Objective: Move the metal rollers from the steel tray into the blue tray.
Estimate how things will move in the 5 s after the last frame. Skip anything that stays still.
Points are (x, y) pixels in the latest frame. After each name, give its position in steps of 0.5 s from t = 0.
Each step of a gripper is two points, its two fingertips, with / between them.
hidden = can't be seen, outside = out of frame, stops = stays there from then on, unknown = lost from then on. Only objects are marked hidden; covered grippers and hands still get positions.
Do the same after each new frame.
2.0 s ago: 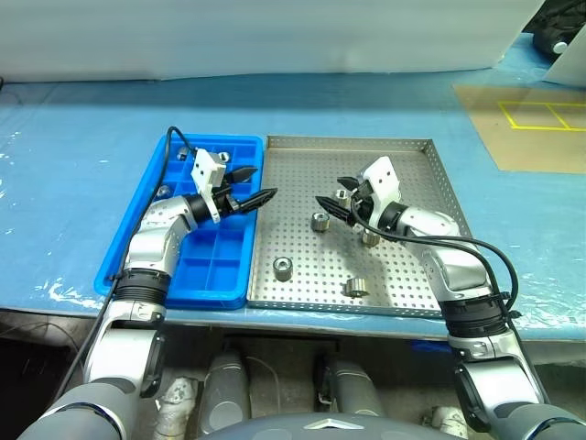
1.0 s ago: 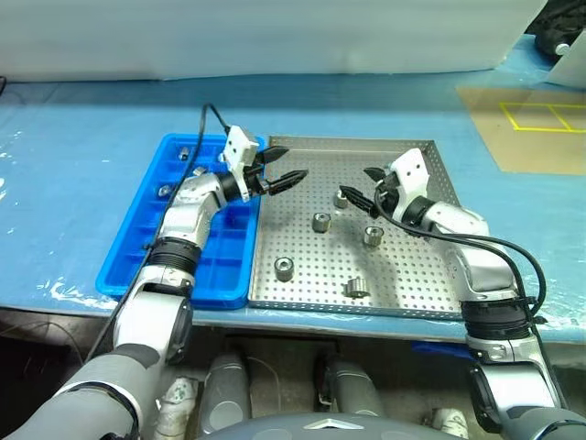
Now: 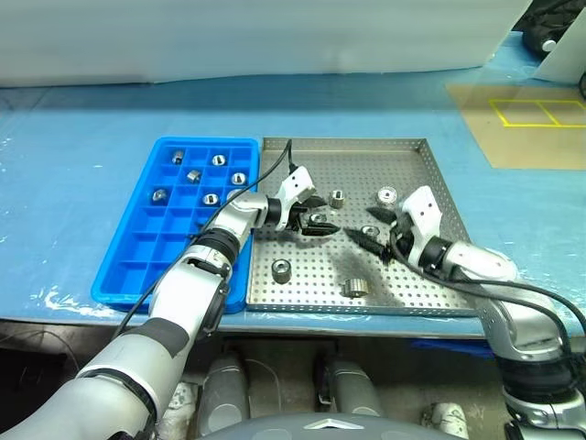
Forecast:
metal roller: (318, 222) (314, 222) (311, 221) (302, 211) (244, 180) (166, 191) (140, 226) (155, 219) hidden (157, 239) (142, 248)
metal roller: (369, 236) (365, 235) (363, 235) (362, 235) (368, 237) (374, 240) hidden hidden hidden (385, 242) (367, 236)
metal roller: (281, 271) (279, 271) (277, 273) (277, 273) (281, 273) (290, 272) (301, 270) (301, 270) (301, 270) (294, 269) (280, 270)
metal roller: (356, 288) (353, 286) (351, 287) (351, 287) (356, 290) (365, 293) (375, 297) (375, 297) (375, 297) (368, 292) (354, 286)
metal roller: (386, 196) (382, 195) (379, 195) (378, 195) (387, 196) (396, 198) hidden hidden (417, 206) hidden (385, 196)
left gripper: (328, 203)/(341, 229) (324, 208)/(335, 231) (320, 212)/(329, 230) (314, 203)/(320, 220) (260, 169)/(267, 189) (180, 179)/(191, 196) (151, 214)/(166, 225) (164, 207)/(177, 221) (173, 202)/(190, 222) (262, 150)/(272, 177) (347, 164)/(359, 188)
right gripper: (365, 209)/(343, 229) (361, 216)/(339, 236) (364, 213)/(341, 232) (361, 208)/(338, 226) (331, 195)/(312, 217) (281, 182)/(267, 207) (230, 181)/(221, 210) (240, 184)/(230, 212) (250, 181)/(239, 207) (304, 168)/(287, 191) (379, 178)/(353, 192)

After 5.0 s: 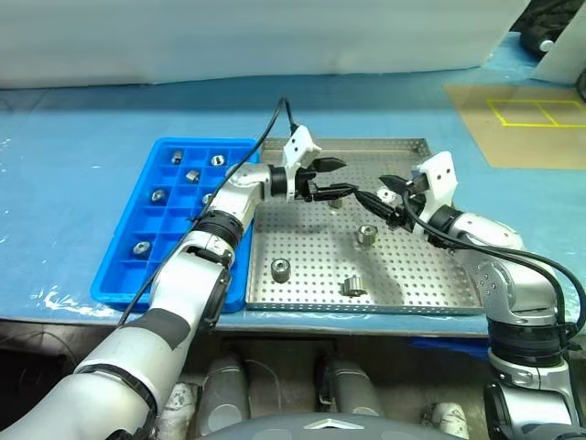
metal roller: (142, 248) (138, 255) (135, 257) (132, 260) (129, 262) (127, 264) (124, 266) (122, 267) (119, 269) (152, 246) hidden
metal roller: (367, 236) (361, 235) (362, 234) (363, 233) (363, 232) (358, 230) (353, 228) (353, 213) (354, 177) (238, 195) (220, 208)
metal roller: (335, 199) (329, 197) (326, 197) (324, 197) (322, 197) (320, 197) (317, 198) (317, 198) hidden hidden hidden
metal roller: (280, 270) (277, 271) (275, 272) (273, 273) (272, 273) (270, 274) (269, 276) (267, 276) (266, 275) (290, 274) (306, 269)
metal roller: (354, 286) (350, 283) (348, 283) (347, 283) (345, 283) (344, 283) (343, 282) (342, 282) (340, 282) (365, 294) (381, 296)
metal roller: (385, 196) (376, 192) (374, 192) (372, 192) (370, 192) (367, 191) (365, 190) (363, 189) (361, 188) hidden (422, 207)
left gripper: (347, 164)/(359, 188) (374, 235)/(381, 262) (372, 228)/(381, 254) (371, 221)/(382, 246) (366, 219)/(378, 244) (361, 219)/(372, 242) (356, 220)/(366, 240) (357, 206)/(365, 225) (361, 170)/(366, 191) (242, 185)/(248, 207) (221, 197)/(233, 218)
right gripper: (379, 178)/(353, 192) (434, 165)/(400, 177) (436, 172)/(402, 184) (437, 179)/(404, 191) (439, 188)/(407, 199) (440, 188)/(407, 199) (441, 188)/(407, 199) (429, 184)/(396, 196) (396, 174)/(366, 190) (292, 170)/(280, 199) (245, 196)/(244, 227)

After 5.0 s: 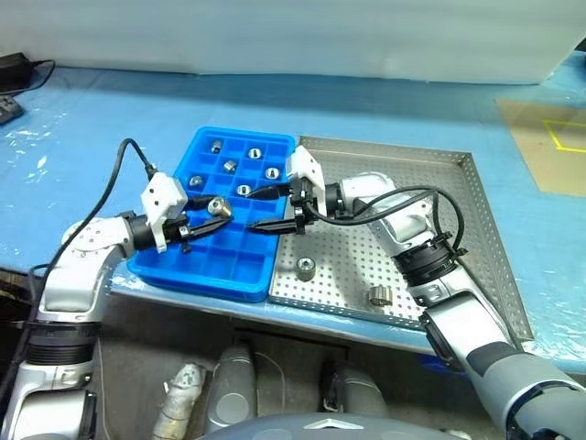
metal roller: hidden hidden (171, 229) (168, 229) hidden hidden (149, 241) (141, 249) (136, 254) stops
metal roller: (220, 208) (212, 197) (166, 191) (193, 193) (206, 206) hidden hidden hidden (173, 225) stops
metal roller: hidden hidden hidden hidden hidden hidden (343, 200) (334, 198) (329, 197) stops
metal roller: (306, 269) (303, 270) (300, 268) (298, 268) (298, 268) (297, 268) (286, 268) (280, 269) (276, 271) stops
metal roller: (381, 296) (378, 296) (375, 293) (373, 293) (372, 292) (371, 291) (359, 288) (353, 285) stops
metal roller: (422, 207) hidden hidden (416, 205) hidden hidden (396, 198) (384, 195) (377, 192) stops
left gripper: (221, 197)/(233, 218) (215, 189)/(226, 206) (171, 184)/(181, 199) (194, 183)/(205, 200) (200, 190)/(216, 208) (240, 184)/(253, 204) (318, 180)/(323, 205) (325, 181)/(336, 204) (326, 180)/(340, 198) (325, 183)/(339, 202) (324, 187)/(338, 206)
right gripper: (245, 196)/(244, 227) (257, 197)/(254, 227) (251, 195)/(248, 226) (240, 198)/(237, 230) (247, 196)/(243, 227) (278, 191)/(272, 219) (323, 191)/(309, 215) (377, 190)/(354, 210) (409, 190)/(381, 207) (406, 193)/(378, 210) (404, 195)/(376, 212)

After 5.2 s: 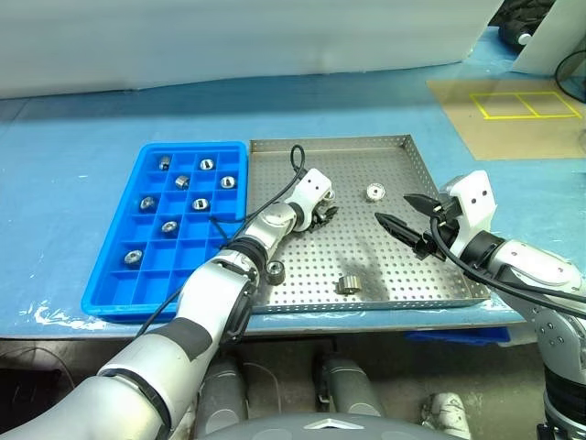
metal roller: (133, 258) (129, 261) (127, 262) (144, 250) (165, 236) (169, 233) (168, 233) (170, 233) hidden hidden hidden
metal roller: (169, 227) (166, 229) (165, 230) hidden hidden (206, 210) (206, 210) (208, 209) (207, 210) (203, 211) (199, 212)
metal roller: (327, 197) (323, 196) (323, 187) (274, 188) (212, 197) (177, 243) (180, 263) (183, 265) hidden hidden hidden
metal roller: (275, 272) (272, 273) (271, 273) (283, 272) (298, 270) (300, 270) (299, 269) (300, 269) (300, 269) (297, 268) (294, 268)
metal roller: (349, 284) (346, 284) (345, 284) (358, 289) (374, 294) (375, 294) (374, 294) (375, 295) (375, 294) (372, 292) (369, 290)
metal roller: (375, 192) (371, 191) (370, 191) hidden hidden hidden hidden hidden hidden hidden (404, 201)
left gripper: (323, 188)/(338, 208) (320, 190)/(333, 205) (320, 181)/(332, 194) (273, 181)/(285, 197) (214, 190)/(224, 207) (178, 236)/(187, 255) (181, 241)/(192, 269) (200, 216)/(213, 251) (215, 210)/(226, 248) (226, 220)/(235, 259) (237, 231)/(243, 270)
right gripper: (403, 196)/(375, 214) (400, 199)/(372, 216) (389, 193)/(362, 211) (331, 187)/(315, 211) (265, 185)/(262, 216) (258, 190)/(255, 222) (261, 192)/(257, 223) (273, 194)/(269, 225) (282, 209)/(277, 237) (287, 231)/(282, 256) (291, 253)/(287, 274)

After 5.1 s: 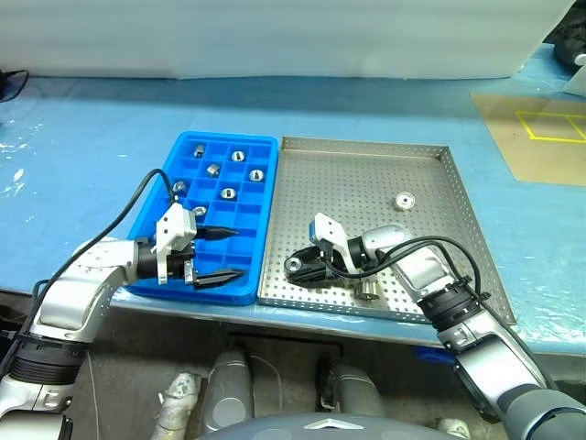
metal roller: hidden hidden hidden hidden (162, 234) (162, 234) hidden hidden hidden (147, 244) hidden
metal roller: (199, 212) (199, 211) (199, 210) (199, 210) (199, 210) (196, 211) (191, 214) (185, 217) (186, 217) (185, 217) (189, 215)
metal roller: hidden hidden (176, 262) (176, 262) (176, 262) (176, 262) hidden hidden hidden (164, 270) (168, 268)
metal roller: (294, 268) (266, 244) (231, 214) (220, 225) (216, 230) (215, 234) hidden hidden hidden (201, 241) (206, 239)
metal roller: (368, 290) (367, 290) (366, 290) hidden hidden (364, 290) (359, 287) (355, 284) (357, 280) (326, 234) (296, 220)
metal roller: (404, 201) (405, 201) (405, 201) (405, 201) (405, 201) (403, 200) (395, 198) (387, 196) (389, 197) (388, 196) (393, 198)
left gripper: (239, 233)/(244, 272) (208, 215)/(221, 251) (170, 193)/(191, 224) (168, 191)/(189, 222) (172, 195)/(193, 227) (192, 205)/(209, 239) (243, 226)/(251, 265) (294, 247)/(293, 291) (290, 243)/(291, 285) (242, 199)/(248, 236) (221, 189)/(233, 224)
right gripper: (292, 258)/(287, 278) (265, 234)/(260, 254) (230, 204)/(226, 225) (220, 209)/(216, 234) (216, 207)/(212, 238) (248, 203)/(242, 236) (300, 231)/(294, 263) (352, 258)/(346, 291) (355, 269)/(348, 288) (324, 226)/(316, 243) (298, 200)/(291, 220)

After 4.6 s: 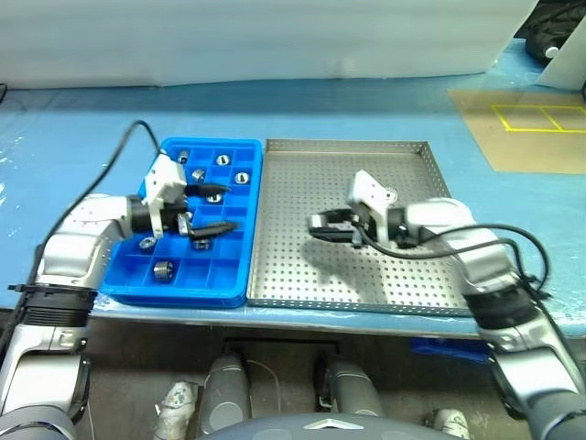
metal roller: (147, 244) hidden hidden hidden hidden hidden hidden hidden (150, 240) (170, 230) (175, 228)
metal roller: (185, 217) (191, 214) (196, 212) (200, 210) hidden hidden hidden hidden (190, 214) (208, 208) (212, 206)
metal roller: (164, 270) (168, 267) (173, 263) (176, 261) hidden hidden hidden (159, 274) (166, 269) (184, 258) (188, 256)
metal roller: (201, 241) (207, 239) (213, 236) (213, 236) (197, 241) (194, 242) (195, 243) (197, 242) (205, 239) (222, 232) (226, 231)
metal roller: (319, 223) (291, 220) (263, 217) (251, 214) hidden hidden hidden (233, 218) (240, 217) (259, 213) (263, 213)
metal roller: (387, 196) (395, 198) (402, 200) hidden (378, 194) (374, 189) (368, 180) (346, 170) (279, 213) (249, 247) (246, 263)
left gripper: (230, 189)/(238, 225) (219, 190)/(232, 224) (209, 190)/(226, 224) (229, 190)/(245, 223) (278, 194)/(291, 227) (283, 197)/(295, 228) (275, 199)/(287, 230) (257, 197)/(267, 228) (210, 203)/(220, 240) (191, 249)/(204, 292) (193, 249)/(208, 291)
right gripper: (316, 215)/(309, 232) (293, 196)/(286, 216) (270, 177)/(264, 201) (295, 154)/(283, 178) (377, 169)/(356, 184) (385, 172)/(365, 185) (378, 170)/(360, 182) (353, 166)/(338, 180) (281, 205)/(278, 226) (250, 236)/(253, 260) (242, 239)/(249, 272)

